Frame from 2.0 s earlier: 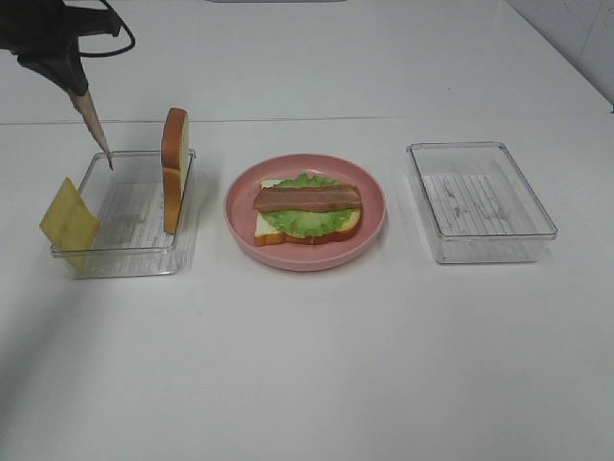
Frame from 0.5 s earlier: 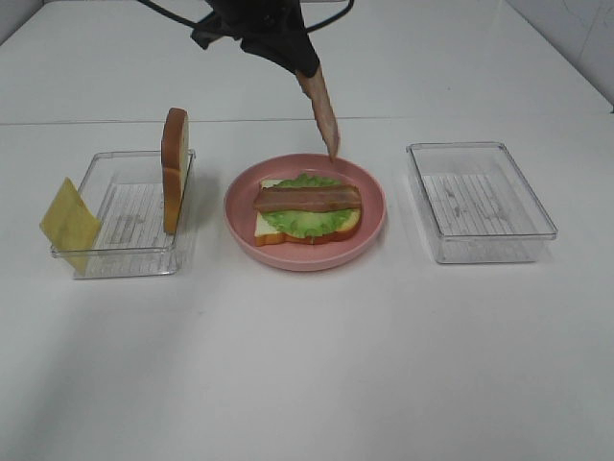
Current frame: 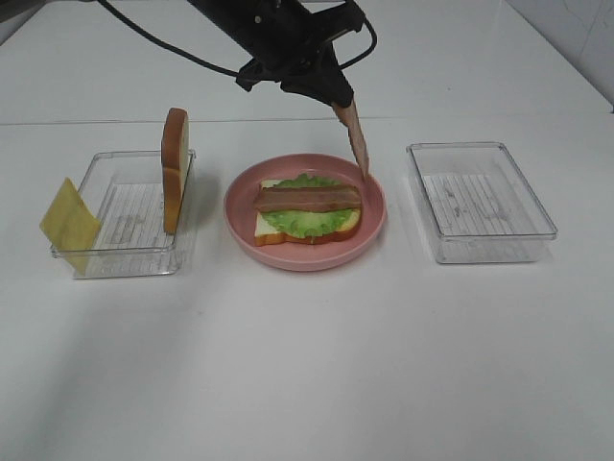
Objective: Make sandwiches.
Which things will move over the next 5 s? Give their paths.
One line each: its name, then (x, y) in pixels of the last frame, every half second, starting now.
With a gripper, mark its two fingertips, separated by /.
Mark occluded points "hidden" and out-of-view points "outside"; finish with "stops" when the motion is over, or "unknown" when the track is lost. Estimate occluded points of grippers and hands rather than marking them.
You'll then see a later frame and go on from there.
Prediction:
bacon strip: (354, 134) (346, 164) (315, 183) (305, 190) (295, 196) stops
black robot gripper: (342, 108)/(347, 107) (326, 147)/(333, 146) (282, 161)/(288, 161) (262, 159)/(300, 157) (241, 157)/(311, 153) (196, 52)/(285, 52) (74, 68)/(169, 72) (1, 128)/(97, 133) (3, 197)/(98, 202) (24, 214)/(90, 217) (50, 218)/(80, 220)

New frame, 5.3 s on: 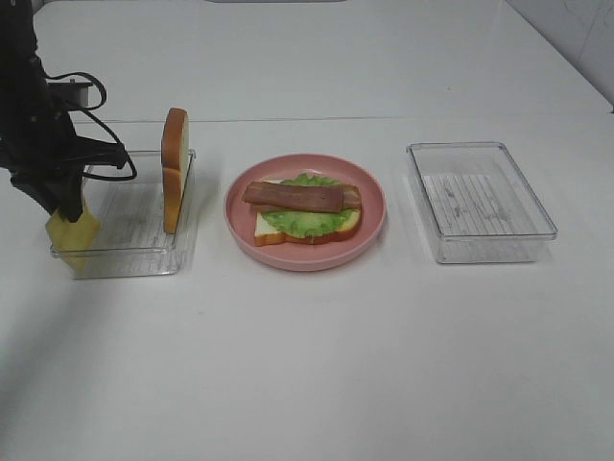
yellow cheese slice: (73, 226) (59, 185) (34, 90) (188, 31) (306, 99) (325, 147) (331, 180) (321, 191) (309, 196) (301, 200) (301, 200)
black robot gripper: (66, 220)/(74, 222) (47, 178)/(54, 181) (14, 85)/(21, 87) (168, 14)/(175, 15) (296, 96)/(301, 97) (315, 143)/(321, 144) (320, 176)/(326, 177) (300, 183)/(323, 185) (275, 185)/(319, 186) (260, 186)/(317, 187) outside

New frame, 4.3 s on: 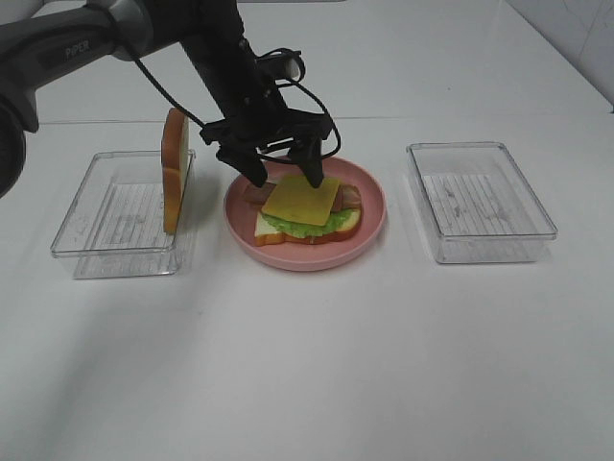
white bread slice: (175, 171) (175, 171) (175, 171) (175, 171) (175, 171) (175, 171) (175, 164) (174, 132) (174, 99) (199, 79) (260, 118)
black robot gripper: (260, 186)/(317, 187) outside outside outside (117, 89)/(206, 98) (126, 131)/(209, 139) (131, 150)/(206, 156) (140, 118)/(198, 122) (150, 87)/(189, 89) (181, 71)/(208, 67) (242, 115)/(267, 107)

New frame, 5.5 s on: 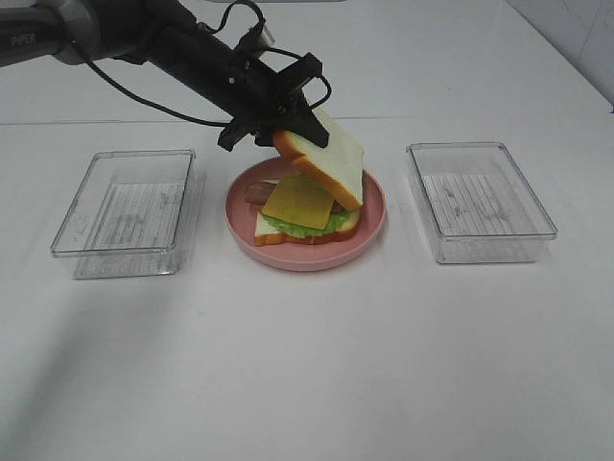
white bread slice: (321, 157) (320, 168) (315, 178) (307, 182) stops
black robot gripper: (303, 158)/(325, 147) (302, 168)/(323, 157) (286, 180)/(327, 162) (252, 182)/(322, 159) (201, 146)/(274, 139) (93, 80)/(167, 85) (0, 48)/(66, 52) outside outside outside outside

